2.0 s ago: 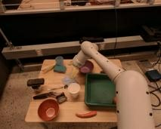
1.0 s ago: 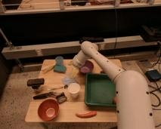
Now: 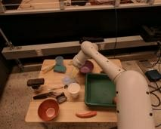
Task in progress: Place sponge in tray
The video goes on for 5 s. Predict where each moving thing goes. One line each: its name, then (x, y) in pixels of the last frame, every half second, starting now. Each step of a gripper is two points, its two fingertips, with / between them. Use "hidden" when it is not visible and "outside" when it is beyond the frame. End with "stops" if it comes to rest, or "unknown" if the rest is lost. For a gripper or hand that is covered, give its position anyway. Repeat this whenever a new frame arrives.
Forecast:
robot's right gripper: (70, 77)/(68, 65) (70, 77)/(68, 65) (70, 76)/(68, 64) (66, 68)/(68, 55) (65, 65)/(68, 53) (63, 71)/(65, 59) (64, 73)/(67, 61) (63, 74)/(66, 62) (62, 74)/(65, 62) (62, 73)/(64, 63) (61, 71)/(62, 68)

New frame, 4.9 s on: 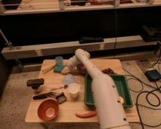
teal sponge: (60, 69) (60, 68) (70, 67) (85, 70) (100, 75) (114, 80) (118, 81) stops
robot's right gripper: (62, 71)/(63, 67) (63, 68)/(63, 67) (74, 63)/(74, 63) (91, 67)/(91, 66) (108, 72)/(108, 72) (120, 83)/(123, 77) (120, 84)/(125, 77) stops

